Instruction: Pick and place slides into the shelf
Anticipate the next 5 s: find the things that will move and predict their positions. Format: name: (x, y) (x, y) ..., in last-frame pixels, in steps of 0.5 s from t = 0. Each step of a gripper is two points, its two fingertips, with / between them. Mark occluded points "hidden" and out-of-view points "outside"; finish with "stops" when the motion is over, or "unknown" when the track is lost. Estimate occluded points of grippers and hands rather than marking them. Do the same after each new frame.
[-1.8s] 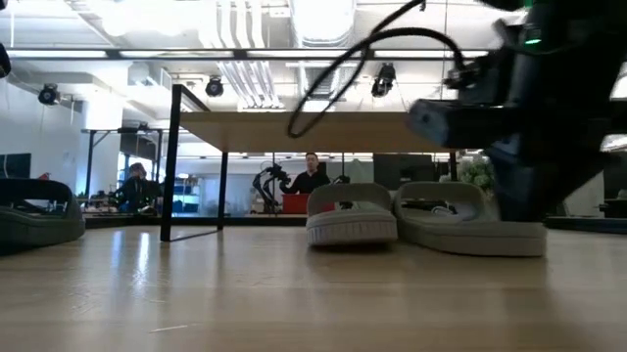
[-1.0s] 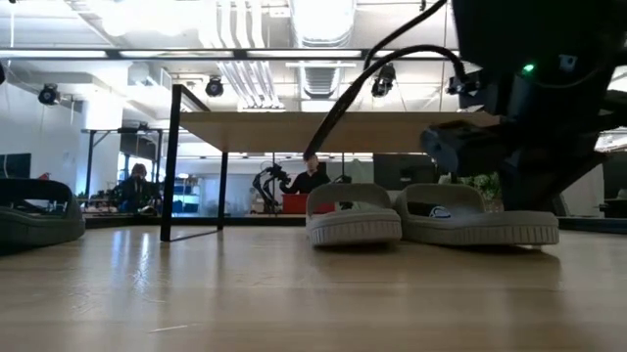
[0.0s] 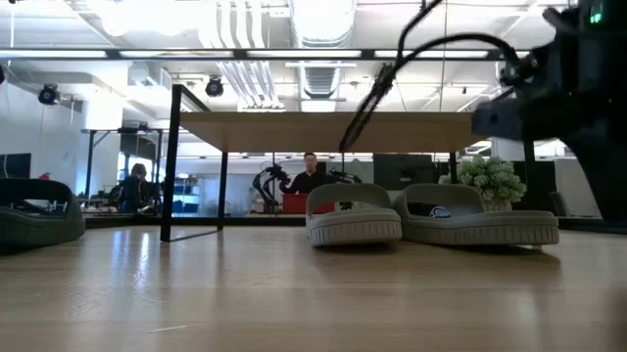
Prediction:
white slide sandal: (472, 217) (465, 215) (439, 214) (427, 215) stops
robot's right gripper: outside (574, 253)/(578, 253) (490, 236)/(493, 236) (473, 226)/(477, 226) (376, 258)/(379, 259) (358, 241)/(361, 241) (430, 224)/(433, 224) (453, 234)/(457, 234) (441, 225)/(444, 225) outside outside

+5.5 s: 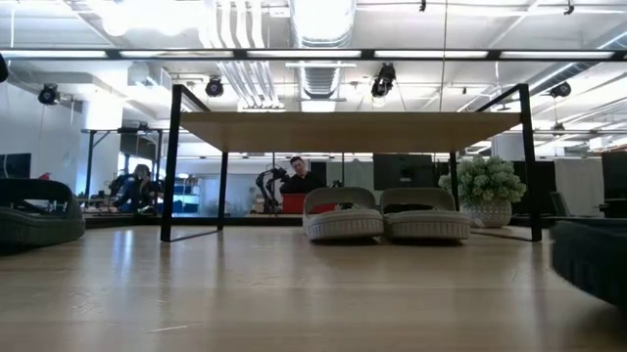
black slide sandal: (612, 260) (572, 210) (444, 15) (419, 35) (426, 67) (415, 92) (411, 96) (409, 100) stops
robot's left gripper: outside outside outside outside outside outside (22, 39)/(22, 39) outside (140, 14)/(140, 14) (32, 94)/(32, 94) (6, 137)/outside
robot's right gripper: outside outside outside (357, 32)/(358, 32) (375, 78)/(376, 78) (362, 97)/(373, 102) (336, 58)/(362, 69) (355, 81)/(382, 87) (351, 66)/(381, 74) outside/(370, 11) outside

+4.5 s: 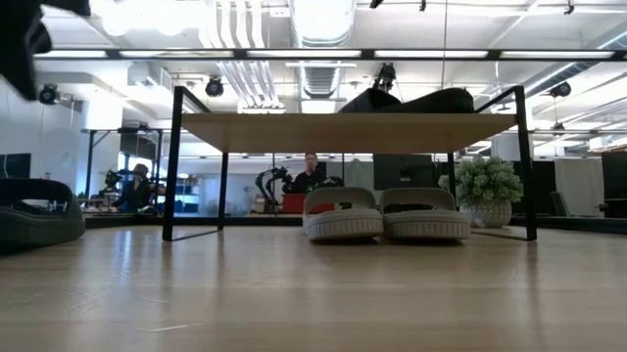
black slide sandal: (27, 216) (27, 216) (27, 216) (27, 216) (27, 216) (26, 210) (73, 124) (188, 29) (262, 53) (293, 74) (305, 83)
robot's left gripper: (32, 94)/(32, 94) (6, 137)/outside outside outside outside (2, 200)/(1, 200) (36, 103)/(36, 103) outside (275, 67)/(275, 67) (294, 87)/(294, 87) (298, 84)/(307, 91)
robot's right gripper: outside/(370, 11) outside outside outside outside outside outside outside outside outside (439, 2)/(452, 8)

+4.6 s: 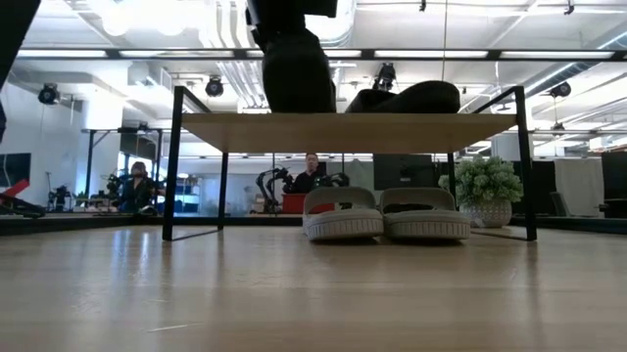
black slide sandal: (405, 101) (405, 101) (405, 101) (405, 101) (405, 101) (405, 102) (419, 99) (444, 85) (459, 83) (469, 93) (470, 95)
black slide sandal: (299, 78) (306, 84) (314, 90) (319, 95) (319, 95) (319, 95) (322, 95) (326, 95) (329, 95) stops
wooden shelf with black metal frame: (347, 154) (347, 154) (347, 154) (347, 154) (347, 154) (347, 154) (350, 154) (355, 154) (358, 153) (363, 153) (363, 153)
robot's left gripper: (294, 86)/(295, 88) (297, 80)/(307, 86) (276, 47)/(288, 43) (231, 39)/(244, 31) (214, 44)/(227, 30) (206, 62)/(220, 49) (207, 68)/(220, 56) (214, 62)/(227, 50) stops
robot's right gripper: outside outside/(461, 5) (446, 22)/(449, 23) (403, 68)/(397, 59) (391, 96)/(382, 88) (375, 106)/(369, 95) (385, 111)/(385, 110) (433, 91)/(433, 91) (442, 92)/(442, 91) (451, 98)/(451, 98) (457, 100)/(453, 96)

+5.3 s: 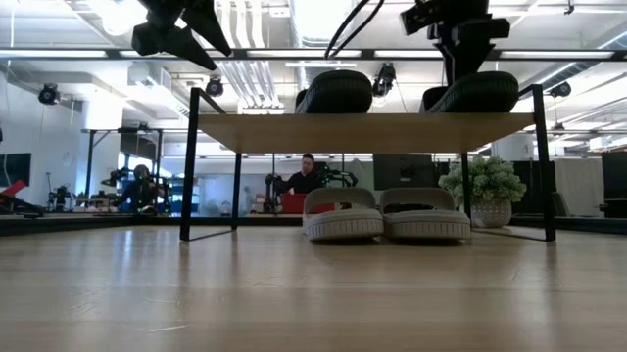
black slide sandal: (470, 96) (470, 96) (470, 96) (470, 96) (470, 96) (470, 96) (470, 96) (476, 95) (484, 95) stops
black slide sandal: (334, 95) (334, 95) (334, 95) (338, 95) (340, 96) (340, 96) (339, 96) (348, 95) (376, 88) (398, 87) (406, 95)
wooden shelf with black metal frame: (363, 153) (363, 153) (363, 153) (363, 153) (363, 153) (363, 153) (363, 153) (369, 153) (378, 153) stops
robot's left gripper: (217, 63)/(230, 50) (224, 70)/(235, 60) (268, 106)/(278, 100) (286, 112)/(298, 107) (262, 95)/(272, 90) (230, 52)/(238, 43) (221, 37)/(228, 28) (224, 42)/(231, 34) (226, 45)/(233, 38) stops
robot's right gripper: (458, 96)/(453, 92) (441, 55)/(437, 60) (411, 15)/(413, 22) (384, 20)/(385, 25) (367, 57)/(366, 56) (339, 87)/(341, 81) (335, 106)/(335, 100) (348, 107)/(348, 107) (381, 84)/(381, 84) (399, 100)/(399, 100) (404, 100)/(403, 97)

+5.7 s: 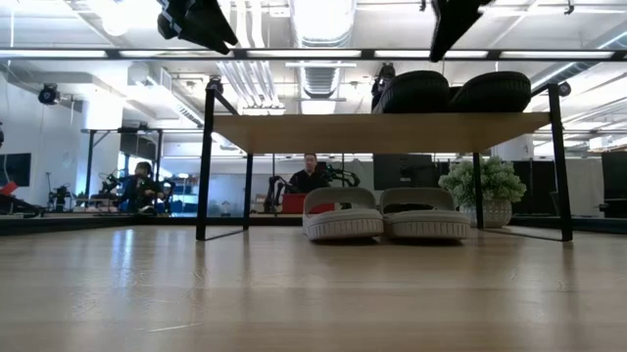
black slide sandal: (483, 95) (483, 95) (483, 95) (483, 95) (483, 95) (484, 94) (485, 94) (506, 87) stops
black slide sandal: (411, 95) (411, 95) (411, 95) (411, 95) (411, 94) (412, 94) (413, 93) (427, 84) stops
robot's left gripper: (228, 47)/(236, 40) (220, 68)/(228, 63) (197, 93)/(208, 85) (178, 116)/(187, 104) (194, 121)/(202, 103) (200, 109)/(206, 88) (196, 104)/(201, 81) (200, 100)/(205, 76) (185, 78)/(188, 49) (193, 3)/outside (220, 67)/(221, 31)
robot's right gripper: (432, 64)/(430, 63) (430, 34)/(434, 37) (357, 84)/(363, 87) (338, 141)/(342, 142) (322, 141)/(326, 142) (323, 141)/(326, 142) (332, 157)/(335, 158) (331, 155)/(334, 155) (351, 98)/(354, 99) (398, 80)/(402, 80) (424, 88)/(427, 88)

